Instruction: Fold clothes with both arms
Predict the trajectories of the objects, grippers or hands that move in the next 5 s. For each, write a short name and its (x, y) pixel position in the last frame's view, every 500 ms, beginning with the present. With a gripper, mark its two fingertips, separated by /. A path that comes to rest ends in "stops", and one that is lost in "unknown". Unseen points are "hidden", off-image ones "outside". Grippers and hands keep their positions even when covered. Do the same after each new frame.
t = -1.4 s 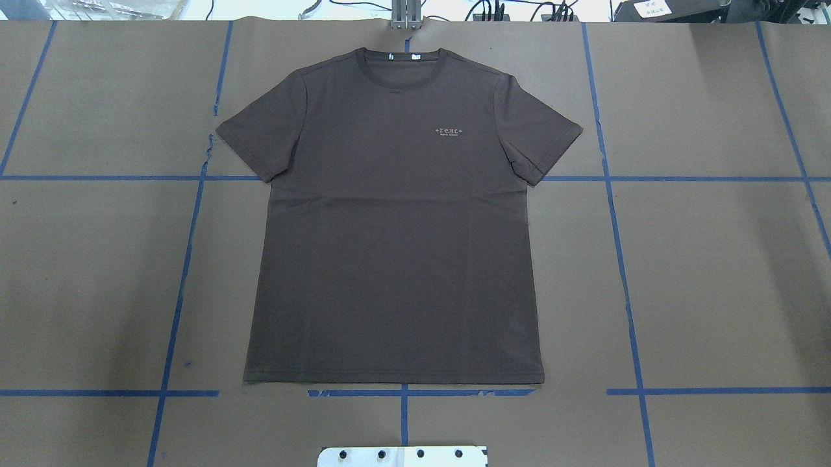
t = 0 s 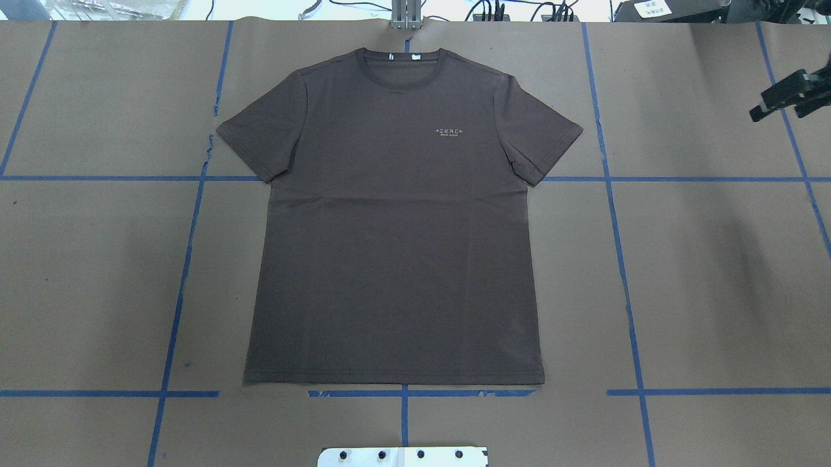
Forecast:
robot's left gripper: outside outside outside outside outside outside outside outside outside outside outside/(1, 59)
robot's right gripper: (752, 119)/(793, 115) (632, 100)/(674, 97) (566, 117)/(607, 118) (553, 125)/(592, 127) (557, 127)/(591, 129) (567, 129)/(575, 130) (554, 117)/(555, 117) (506, 94)/(506, 94) (463, 105)/(464, 105) (455, 110)/(461, 110) (440, 106)/(474, 108)

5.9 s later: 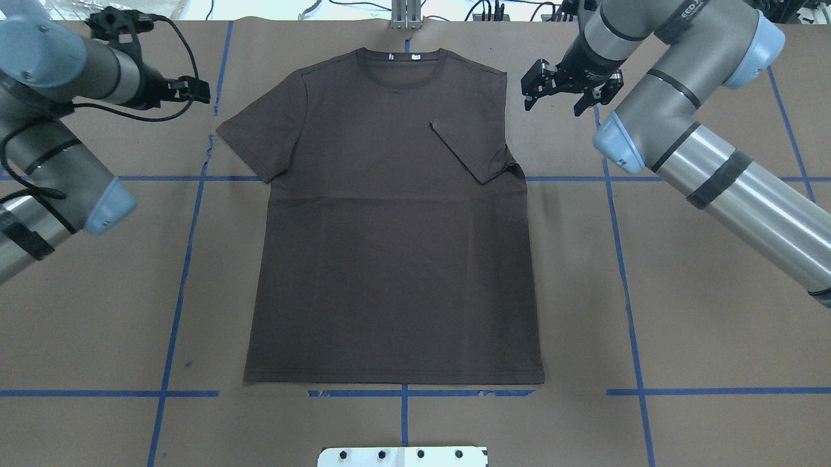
robot's left gripper: (160, 101)/(205, 98) (197, 125)/(238, 122) (207, 131)/(248, 128) (206, 130)/(245, 127) (212, 129)/(242, 127) (229, 127)/(237, 126) (244, 118)/(245, 118) (307, 94)/(308, 94) (349, 103)/(352, 102) (340, 114)/(371, 105) (273, 155)/(318, 148)
robot's right gripper: (526, 108)/(572, 113) (532, 105)/(578, 111) (530, 104)/(576, 109) (530, 104)/(575, 109) (529, 103)/(574, 109) (529, 104)/(575, 109) (531, 106)/(576, 111) (531, 106)/(576, 112) (532, 106)/(577, 112) (530, 112)/(576, 118) (541, 195)/(588, 202)

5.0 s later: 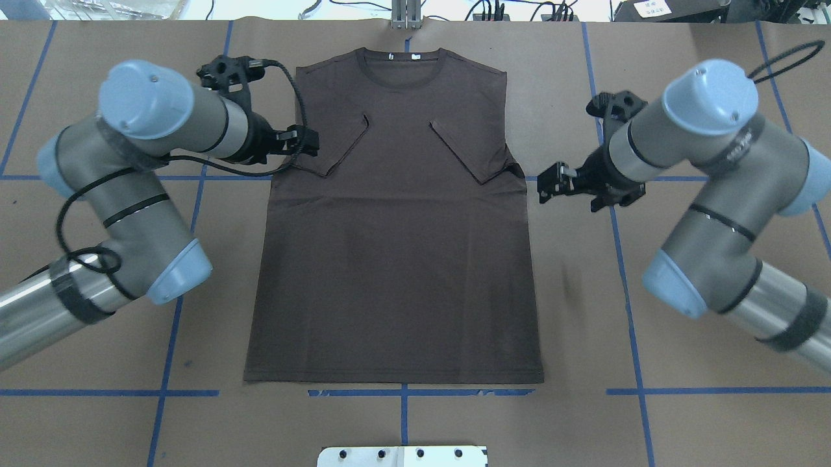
robot's left gripper: (269, 157)/(315, 150) (206, 197)/(257, 192) (198, 204)/(250, 199) (198, 204)/(249, 200) (197, 204)/(248, 200) (197, 204)/(248, 200) (197, 206)/(249, 202) (177, 261)/(230, 250) (204, 356)/(255, 339) (233, 374)/(279, 359) (236, 374)/(276, 361)
robot's right gripper: (541, 200)/(588, 207) (516, 330)/(566, 342) (513, 373)/(563, 384) (515, 375)/(565, 386) (517, 370)/(565, 381) (529, 372)/(548, 377) (536, 374)/(537, 374) (533, 370)/(534, 370) (534, 360)/(535, 360) stops

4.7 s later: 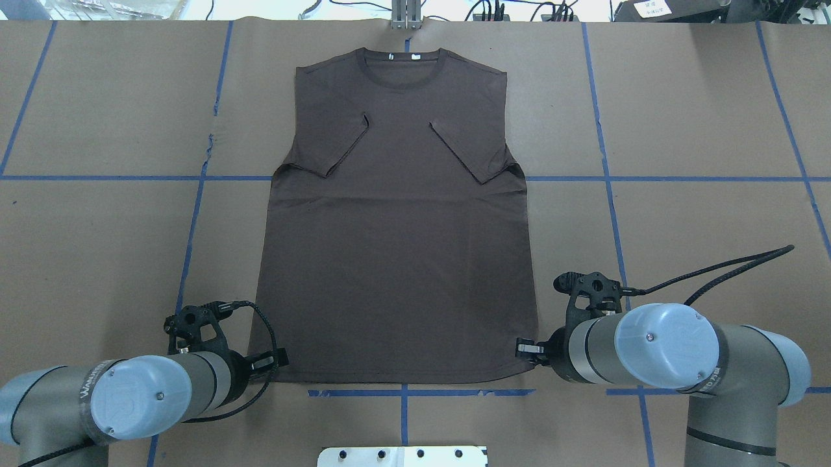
dark brown T-shirt: (397, 224) (397, 224) (397, 225) (397, 226) (397, 237) (396, 265) (395, 283) (394, 251) (394, 218) (392, 200) (390, 190)
robot's left gripper: (236, 374)/(279, 360) (234, 375)/(274, 362) (245, 371)/(262, 366) (253, 369)/(254, 369) (252, 384)/(253, 384) (243, 449)/(245, 449) (238, 427)/(239, 427) (228, 305)/(229, 305) (253, 219)/(254, 219) (242, 161)/(243, 161) (236, 142)/(237, 142)
robot's right gripper: (533, 357)/(534, 358) (533, 356)/(534, 357) (534, 355)/(535, 356) (536, 354)/(537, 354) (546, 371)/(547, 371) (570, 420)/(571, 420) (572, 367)/(573, 368) (545, 248)/(546, 248) (521, 168)/(522, 168) (512, 124)/(514, 125) (518, 99)/(519, 99)

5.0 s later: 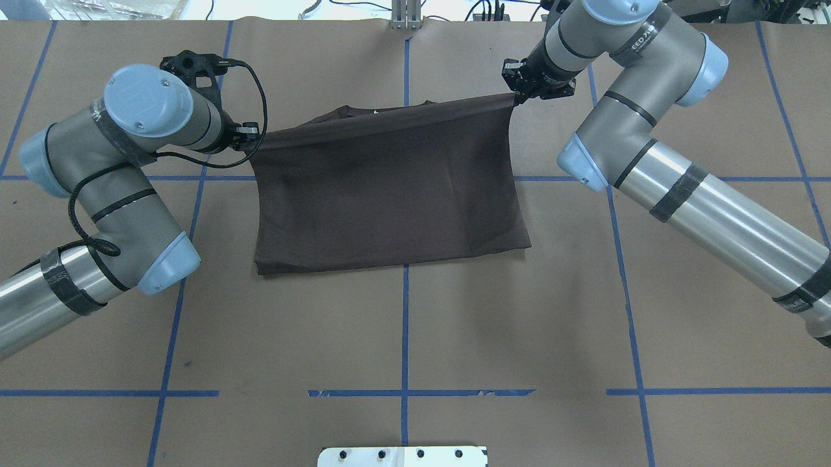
dark brown T-shirt: (390, 189) (391, 188) (391, 189) (391, 191) (391, 191) (391, 191) (397, 198) (441, 247) (485, 296) (501, 314) (501, 314)
robot's left gripper: (236, 141)/(237, 141) (252, 129)/(253, 129) (254, 125)/(263, 124) (235, 119)/(283, 114) (236, 124)/(286, 119) (234, 124)/(285, 119) (233, 124)/(284, 119) (234, 125)/(286, 119) (240, 128)/(292, 119) (256, 177)/(309, 165) (312, 313)/(360, 290)
robot's right gripper: (517, 98)/(518, 99) (504, 87)/(505, 87) (499, 91)/(508, 93) (498, 143)/(536, 153) (506, 228)/(549, 235) (512, 244)/(541, 248) (522, 249)/(523, 249) (558, 286)/(559, 286) (608, 434)/(609, 434) (584, 447)/(616, 451) (543, 330)/(597, 347)

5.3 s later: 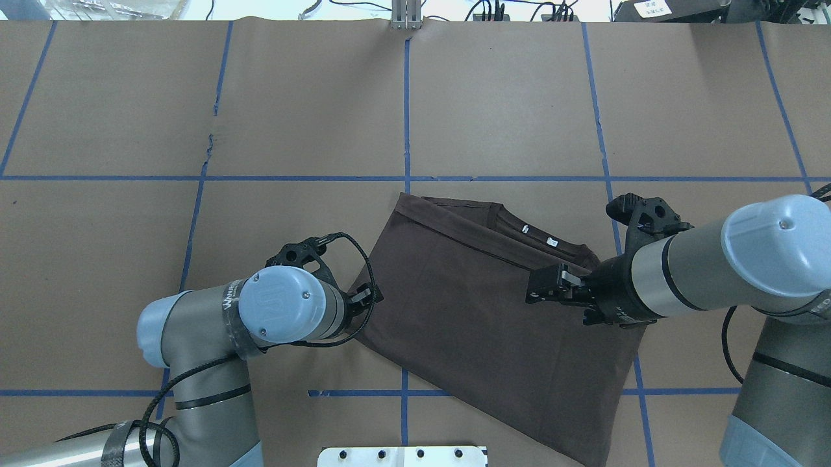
dark brown T-shirt: (501, 314) (501, 314) (500, 313) (488, 303) (448, 272) (417, 243) (408, 224) stops
robot's left gripper: (323, 327)/(368, 303) (326, 325)/(364, 303) (342, 314)/(348, 311) (336, 282)/(336, 282) (316, 212)/(316, 211) (320, 135)/(320, 135) (336, 108)/(338, 107) (319, 97)/(350, 86) (291, 118)/(338, 107) (279, 151)/(332, 141) (278, 159)/(332, 149)
robot's right gripper: (530, 299)/(582, 318) (526, 289)/(578, 309) (527, 286)/(579, 306) (528, 285)/(580, 305) (529, 281)/(581, 302) (530, 278)/(582, 299) (527, 276)/(579, 296) (519, 266)/(569, 285) (502, 261)/(556, 269) (473, 293)/(524, 292) (475, 323)/(525, 319)

